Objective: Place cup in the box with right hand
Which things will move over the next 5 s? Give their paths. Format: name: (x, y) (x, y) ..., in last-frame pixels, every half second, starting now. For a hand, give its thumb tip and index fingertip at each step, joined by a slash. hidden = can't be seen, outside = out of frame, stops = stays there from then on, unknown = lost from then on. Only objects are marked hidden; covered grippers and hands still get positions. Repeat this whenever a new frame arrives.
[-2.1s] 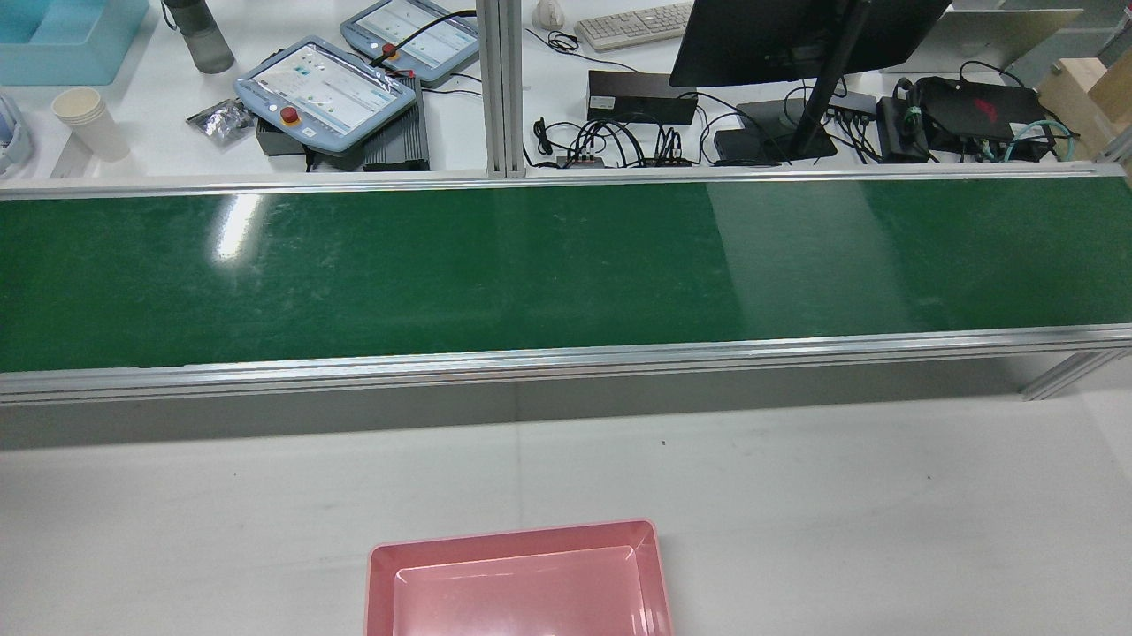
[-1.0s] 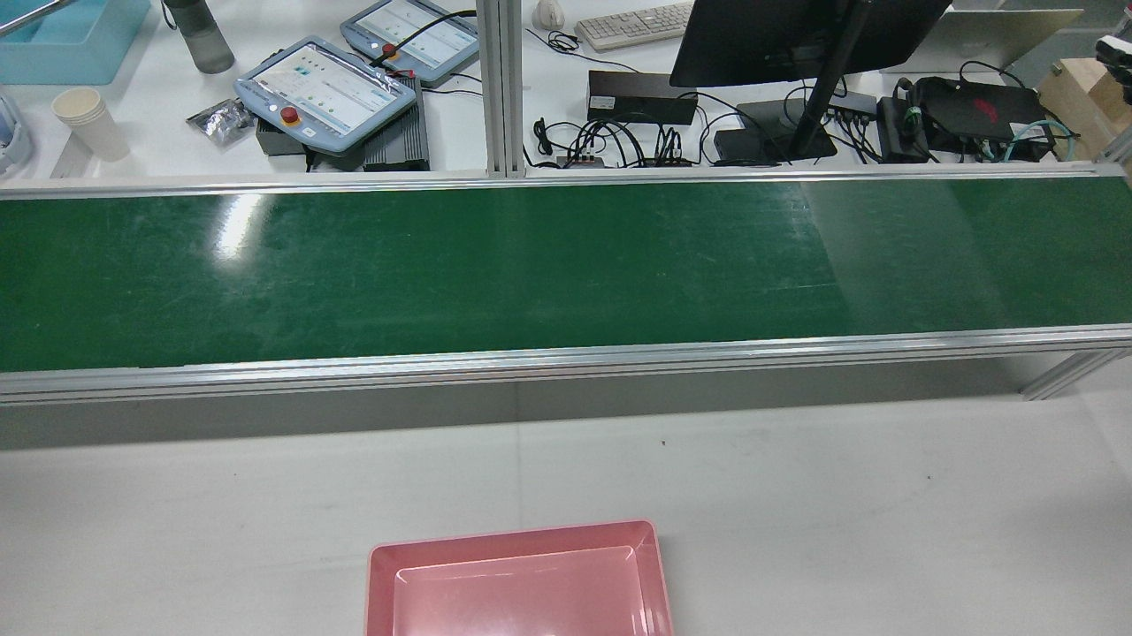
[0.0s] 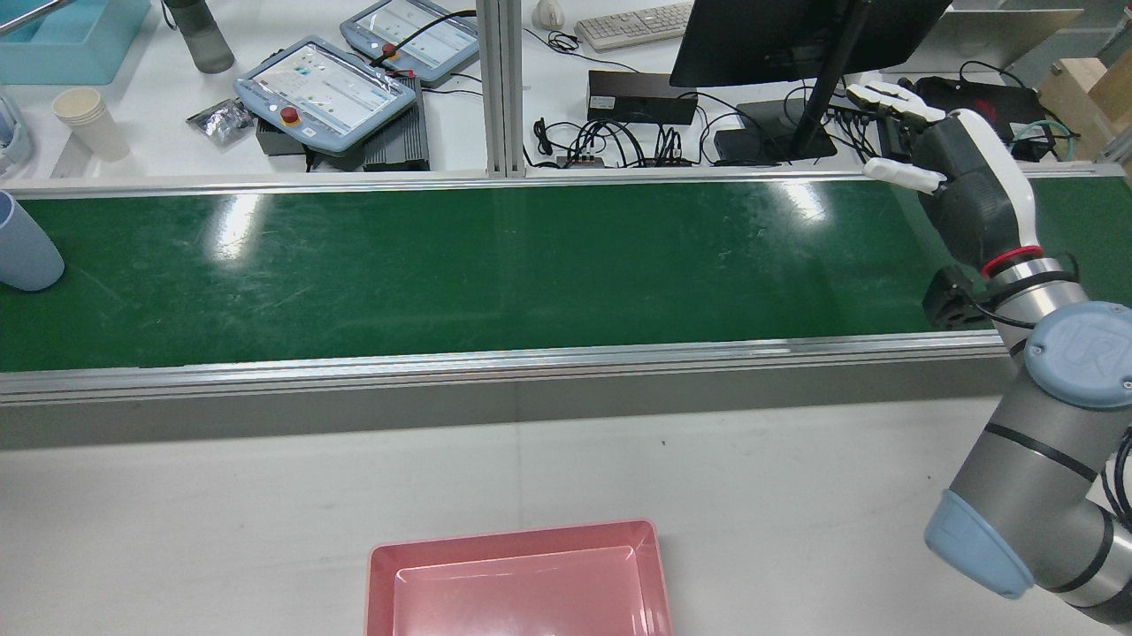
light blue plastic cup: (9, 238) (62, 235) (121, 234) (181, 233) (238, 231) (295, 229) (354, 227) (412, 226) (471, 223) (530, 223) (584, 221)
white and gray robot hand: (867, 166)/(847, 88) (822, 187)/(817, 112) (794, 199)/(794, 127) (766, 212)/(771, 141) (755, 224)/(763, 150) (753, 228)/(761, 154) (755, 229)/(762, 155) (758, 229)/(763, 155) (764, 221)/(770, 147) (756, 226)/(771, 144) (743, 235)/(764, 148)

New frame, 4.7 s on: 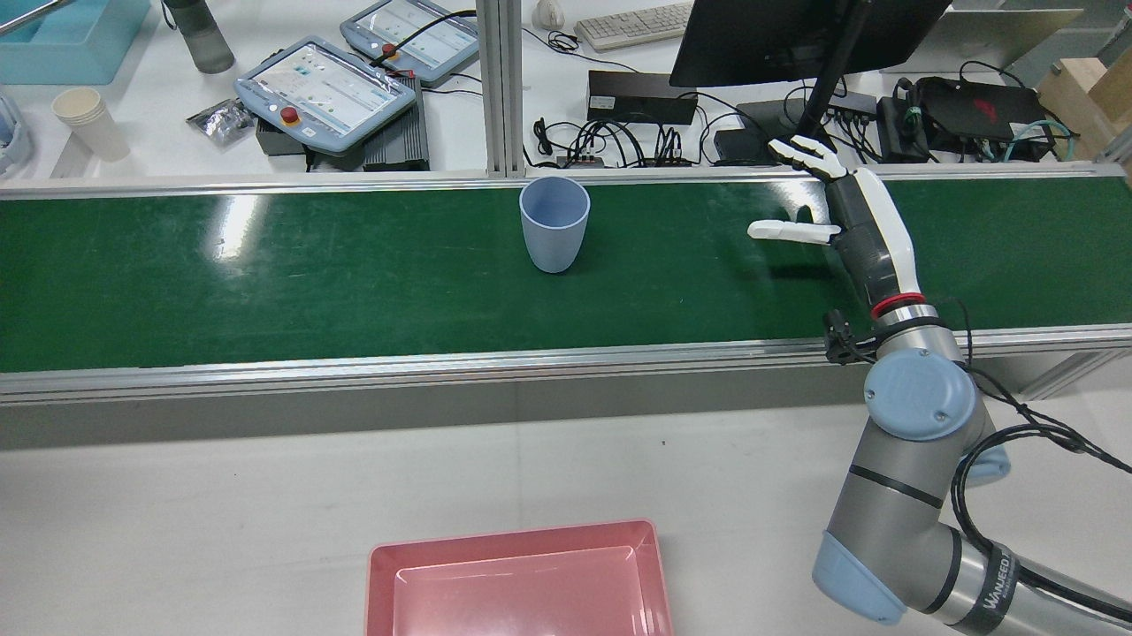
light blue plastic cup: (554, 223) (606, 221) (661, 219) (714, 218) (758, 216) (790, 210) (806, 189) (757, 206) (625, 324) (534, 443) hidden
white and gray robot hand: (750, 230)/(771, 143) (739, 239)/(760, 151) (737, 242)/(754, 157) (736, 242)/(753, 160) (736, 233)/(751, 169) (746, 217)/(756, 179) (759, 200)/(764, 161) (705, 231)/(707, 175) (580, 369)/(570, 300) (502, 508)/(472, 431) (529, 559)/(465, 463)

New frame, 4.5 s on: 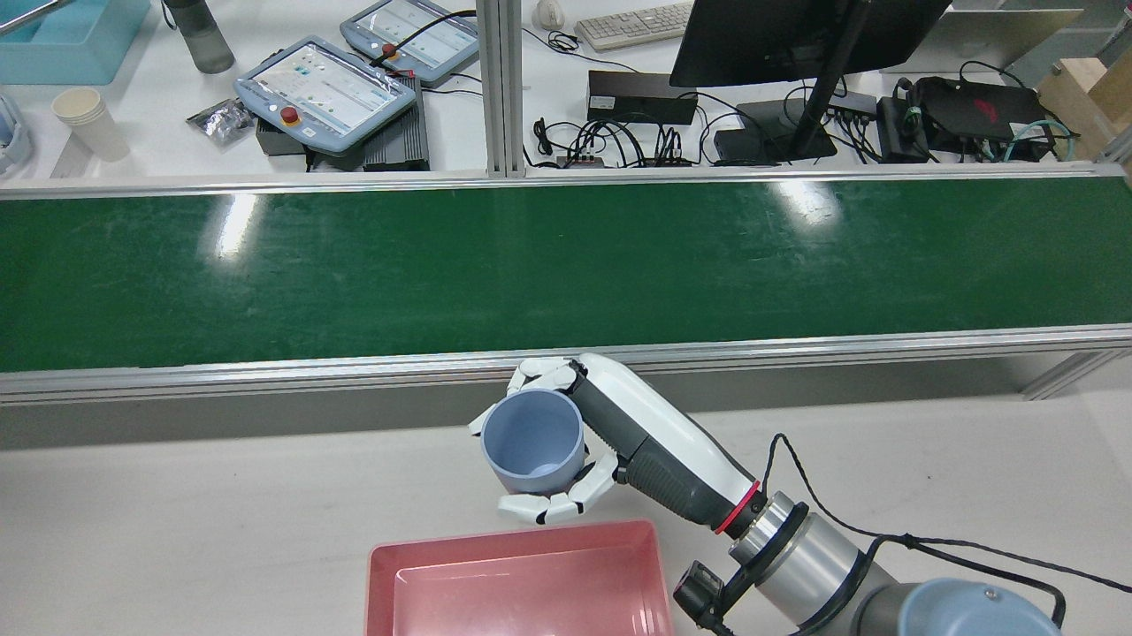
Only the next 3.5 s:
white and gray robot hand: (501, 505)/(472, 429) (528, 556)/(465, 462) (555, 607)/(458, 494) (669, 523)/(544, 391) (881, 338)/(746, 216) (1051, 219)/(949, 133) (1130, 161)/(1090, 102) outside

